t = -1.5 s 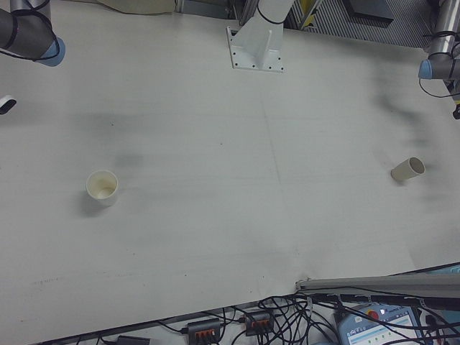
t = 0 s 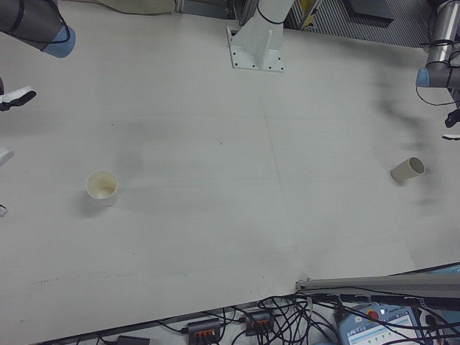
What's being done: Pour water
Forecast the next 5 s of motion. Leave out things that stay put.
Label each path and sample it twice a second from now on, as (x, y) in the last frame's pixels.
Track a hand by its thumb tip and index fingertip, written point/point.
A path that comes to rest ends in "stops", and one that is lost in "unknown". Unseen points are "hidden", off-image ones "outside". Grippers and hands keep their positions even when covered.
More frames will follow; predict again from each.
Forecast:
left robot hand: (35, 93)/(14, 152) (37, 91)/(16, 154) (40, 89)/(18, 155) (41, 89)/(20, 157) (41, 90)/(21, 159) (42, 91)/(23, 162) (42, 92)/(23, 163) (41, 92)/(22, 164) (39, 92)/(19, 165) (38, 92)/(17, 165) (36, 92)/(15, 165)
right robot hand: (442, 137)/(459, 165) (431, 140)/(453, 168) (421, 143)/(446, 170) (412, 145)/(439, 173) (408, 148)/(434, 175) (403, 151)/(428, 178) (400, 152)/(424, 179) (397, 153)/(419, 180) (392, 154)/(413, 180) (390, 155)/(410, 181) (388, 157)/(408, 181)

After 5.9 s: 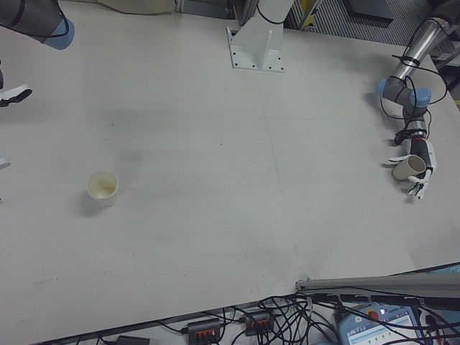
tall beige cup: (409, 167) (410, 166) (410, 164) (410, 161) (409, 160) stops
left robot hand: (32, 91)/(10, 163) (27, 89)/(4, 161) (23, 88)/(0, 160) outside outside outside (27, 151)/(4, 199) (49, 157)/(32, 205) (73, 164)/(61, 211) (95, 165)/(86, 211) (112, 165)/(106, 209)
right robot hand: (389, 160)/(408, 178) (392, 163)/(409, 176) (393, 164)/(409, 174) (392, 161)/(408, 172) (391, 160)/(407, 171) stops

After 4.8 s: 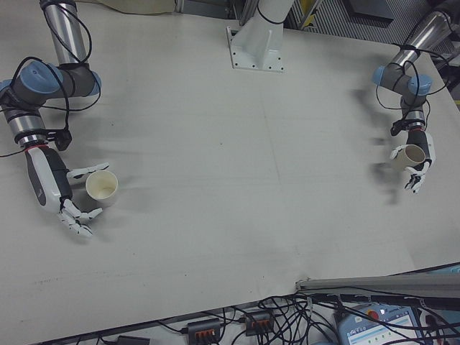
white paper cup: (103, 188) (106, 189) (109, 188) (109, 184) (104, 168) (112, 156) (137, 152) (161, 153) (182, 153) (197, 143) (213, 134)
tall beige cup: (408, 157) (408, 157) (408, 157) (408, 156) (393, 154) (371, 153) (338, 155) (311, 152) (290, 148) (284, 146) (278, 144)
left robot hand: (109, 165)/(102, 210) (120, 166)/(114, 208) (127, 165)/(121, 204) (127, 160)/(121, 195) (130, 147)/(118, 181) (140, 140)/(126, 171) (162, 141)/(151, 169) (179, 146)/(173, 171) (192, 149)/(191, 171) (204, 139)/(204, 161) (216, 130)/(216, 151)
right robot hand: (390, 158)/(405, 168) (391, 158)/(406, 168) (391, 157)/(406, 167) (390, 156)/(405, 166) (376, 153)/(389, 164) (354, 152)/(366, 163) (323, 154)/(331, 165) (296, 152)/(303, 162) (276, 148)/(282, 158) (270, 146)/(275, 156) (263, 144)/(269, 154)

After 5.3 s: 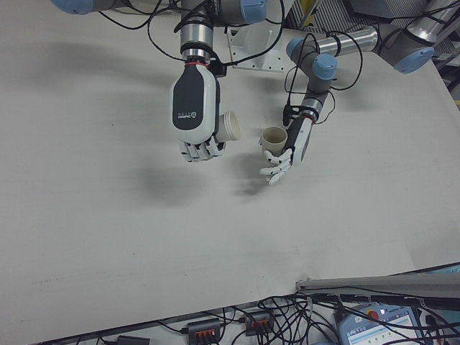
white paper cup: (223, 128) (247, 138) (248, 123) (242, 113) (224, 104) (200, 94) (195, 90) (198, 93) (189, 102) (169, 115) (150, 125)
tall beige cup: (274, 143) (270, 141) (270, 140) (270, 140) (275, 141) (289, 142) (297, 140) (304, 138) (311, 138) (329, 144) (366, 153)
left robot hand: (224, 124)/(224, 145) (246, 134)/(247, 153) (248, 121)/(247, 138) (242, 112)/(239, 128) (225, 104)/(221, 121) (201, 96)/(197, 112) (199, 94)/(194, 109) (204, 107)/(199, 113) (200, 119)/(192, 121) (186, 130)/(175, 132) (170, 138)/(159, 142)
right robot hand: (259, 143)/(265, 152) (256, 141)/(262, 151) (255, 140)/(261, 150) (255, 140)/(260, 149) (260, 141)/(265, 150) (273, 144)/(279, 151) (282, 142)/(287, 150) (288, 138)/(294, 147) (296, 137)/(301, 146) (312, 142)/(319, 152) (348, 150)/(359, 161)

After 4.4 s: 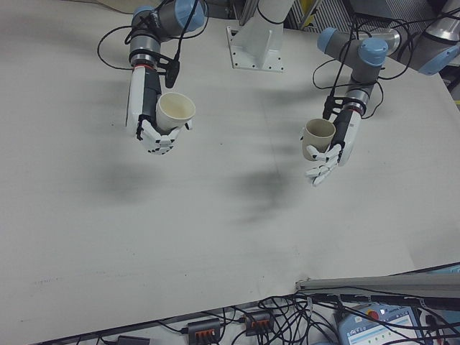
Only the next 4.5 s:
white paper cup: (173, 112) (158, 121) (132, 136) (106, 150) (80, 163) (51, 168) (29, 174) (21, 182) (19, 188) (17, 189)
tall beige cup: (318, 139) (355, 153) (391, 152) (427, 151) (457, 151) (446, 154) (434, 157) (427, 158) stops
left robot hand: (190, 128)/(179, 129) (177, 135)/(166, 138) (152, 147)/(141, 151) (127, 159)/(115, 164) (102, 169)/(90, 177) (76, 174)/(61, 182) (57, 178)/(40, 188) (52, 183)/(32, 196) (52, 179)/(31, 202) (52, 166)/(31, 204)
right robot hand: (302, 139)/(308, 147) (337, 150)/(347, 162) (374, 149)/(386, 161) (412, 149)/(426, 160) (443, 149)/(458, 160) (430, 153)/(445, 162) (417, 157)/(432, 165) (411, 158)/(424, 166) (410, 153)/(423, 167) (407, 142)/(422, 169)

